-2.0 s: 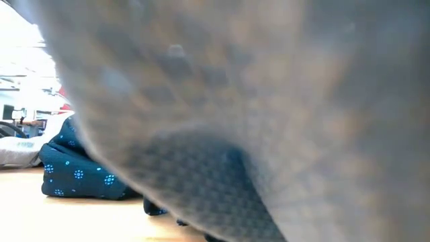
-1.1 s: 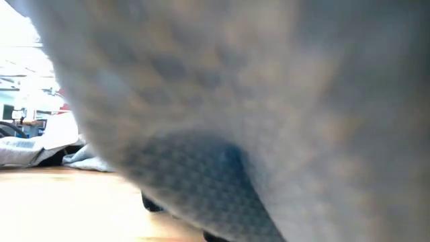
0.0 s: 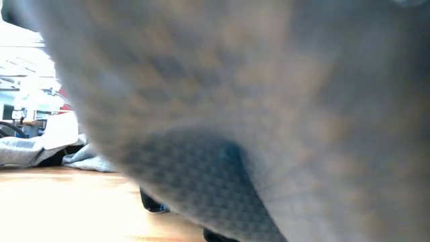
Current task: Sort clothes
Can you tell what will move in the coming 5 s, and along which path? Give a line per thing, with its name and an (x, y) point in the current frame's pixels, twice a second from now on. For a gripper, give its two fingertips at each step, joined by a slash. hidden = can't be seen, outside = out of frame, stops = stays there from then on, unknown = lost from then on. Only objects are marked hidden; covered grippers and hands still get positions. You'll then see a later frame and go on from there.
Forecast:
navy patterned shirt: (245, 113) (245, 113) (243, 113) (227, 106) (205, 80) (175, 73) (171, 85) (204, 90) (209, 108) (214, 127) (207, 134)
left gripper: outside outside outside outside outside outside outside outside outside (118, 1)/(124, 0) (127, 30)/(132, 27)

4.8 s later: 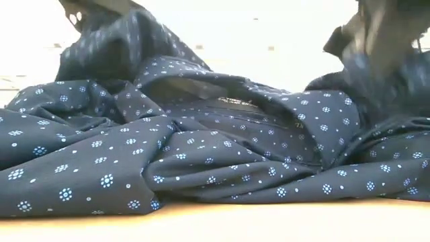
navy patterned shirt: (208, 134) (205, 133) (205, 134) (209, 132) (233, 131) (288, 139) (299, 141) (298, 140) (292, 142) (275, 161) (279, 161)
left gripper: (129, 26)/(134, 23) (124, 36)/(129, 32) (116, 36)/(130, 33) outside outside outside outside outside outside outside outside
right gripper: (373, 79)/(364, 77) (396, 131)/(359, 111) (429, 145)/(376, 131) (420, 108)/(394, 100) (415, 86)/(405, 81) outside (290, 65)/(284, 61) (285, 73)/(276, 68) (278, 104)/(263, 91) (286, 203)/(249, 158) (277, 201)/(251, 163)

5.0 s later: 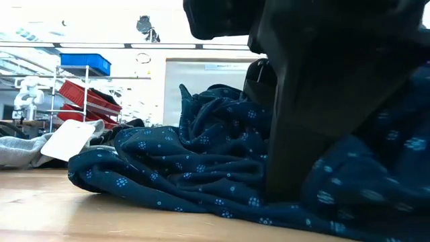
navy patterned shirt: (279, 161) (282, 155) (286, 124) (262, 99) (279, 87) (281, 69) (252, 38) (223, 16) (227, 18) (230, 32) (233, 37)
right gripper: (277, 201)/(251, 163) (261, 193)/(256, 184) (243, 104)/(238, 99) (241, 17)/(235, 13) outside outside outside outside outside outside outside

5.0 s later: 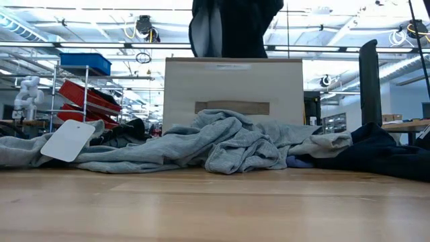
right gripper: outside outside outside (237, 81)/(240, 81) (230, 99)/(235, 99) (229, 97)/(243, 96) (236, 75)/(254, 71) (245, 51)/(267, 44) (257, 21)/(255, 6) outside outside

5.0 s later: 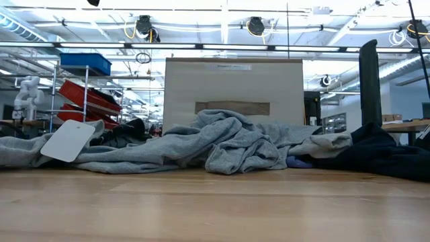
gray T-shirt: (204, 145) (204, 145) (204, 145) (204, 145) (204, 145) (204, 145) (204, 145) (206, 142) (207, 124) (219, 111) (238, 108)
left gripper: (96, 6)/(114, 0) (97, 7)/(116, 0) (100, 14)/(124, 2) (106, 22)/(139, 13) (102, 35)/(137, 17) (99, 41)/(135, 15) (101, 40)/(136, 12) (102, 38)/(135, 8) (104, 37)/(133, 4) (105, 39)/(133, 6) (110, 57)/(144, 43)
right gripper: outside outside outside (268, 69)/(312, 69) (257, 92)/(292, 89) (243, 113)/(272, 111) (240, 125)/(257, 125) (233, 118)/(240, 119) (213, 44)/(217, 45) outside outside

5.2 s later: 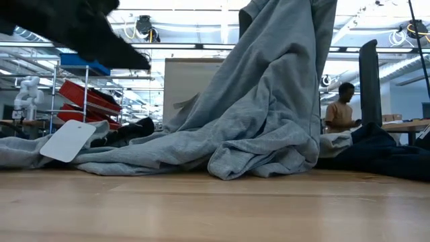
gray T-shirt: (245, 108) (243, 108) (242, 108) (241, 107) (236, 104) (217, 90) (218, 78) (214, 74) (210, 76) (206, 81) (202, 86)
black socks: (110, 141) (110, 142) (110, 143) (110, 143) (108, 143) (100, 145) (98, 147) (98, 149) hidden hidden hidden
left gripper: (113, 69)/(150, 67) (132, 107)/(161, 100) (150, 136)/(171, 127) (166, 130)/(175, 124) (174, 93)/(178, 90) (173, 0)/(176, 0) outside outside outside outside outside

